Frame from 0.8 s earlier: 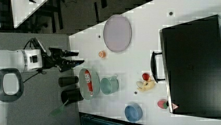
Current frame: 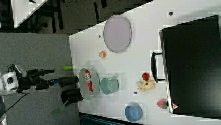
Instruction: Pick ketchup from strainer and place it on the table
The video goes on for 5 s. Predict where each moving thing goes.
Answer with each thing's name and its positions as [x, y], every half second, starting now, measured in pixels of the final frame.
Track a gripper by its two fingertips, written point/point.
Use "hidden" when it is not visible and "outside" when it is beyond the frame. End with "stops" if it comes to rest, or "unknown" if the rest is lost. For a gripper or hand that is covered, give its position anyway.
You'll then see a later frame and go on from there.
red ketchup bottle: [89, 81] [89, 81] [89, 81] [89, 81] [89, 81] [89, 81] [88, 81] [79, 77] [67, 70] [93, 66] [118, 63]
black robot gripper: [55, 71]/[58, 81] [62, 82]/[64, 87] [69, 87]/[71, 88] [78, 86]/[80, 87] [87, 85]/[89, 86] [91, 84]/[93, 85] [91, 83]/[92, 84] [82, 79]/[85, 80] [69, 71]/[73, 73] [93, 68]/[97, 72] [117, 64]/[121, 71]

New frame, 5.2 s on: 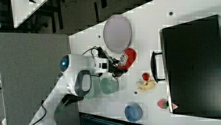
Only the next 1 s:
red ketchup bottle: [126, 62] [132, 65] [138, 69]
black robot gripper: [124, 63]/[128, 70] [108, 59]/[114, 68] [91, 54]/[99, 65]

